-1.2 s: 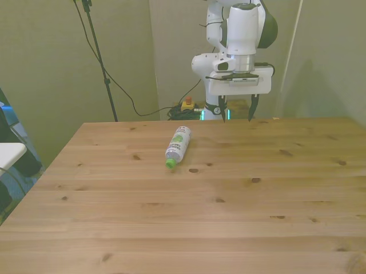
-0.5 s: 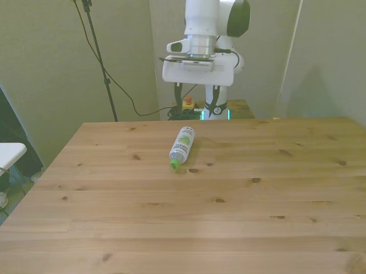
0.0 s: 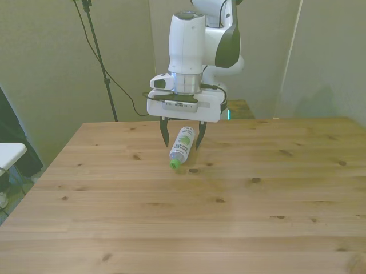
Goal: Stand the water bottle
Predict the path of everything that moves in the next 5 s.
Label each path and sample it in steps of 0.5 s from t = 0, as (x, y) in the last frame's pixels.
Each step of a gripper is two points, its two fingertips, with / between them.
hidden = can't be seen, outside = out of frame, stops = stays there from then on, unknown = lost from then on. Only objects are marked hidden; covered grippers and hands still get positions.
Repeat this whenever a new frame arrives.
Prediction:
white water bottle with green cap: (182, 146) (182, 146) (182, 146) (182, 146) (184, 147) (188, 148) (194, 144) (199, 139) (184, 162) (172, 180) (171, 183)
gripper: (168, 144)/(194, 148) (164, 159)/(188, 163) (164, 163)/(188, 168) (164, 164)/(187, 169) (170, 165)/(186, 169) (177, 167)/(185, 170) (192, 149)/(200, 151) (182, 132)/(189, 135) (162, 150)/(169, 155) (151, 162)/(157, 168) (152, 166)/(158, 173)

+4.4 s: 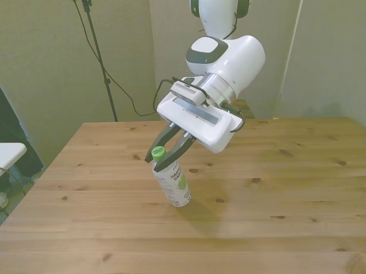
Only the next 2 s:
gripper: (151, 160)/(157, 166) (152, 166)/(157, 172) (152, 166)/(159, 173) (151, 163)/(163, 177) (159, 144)/(182, 162)

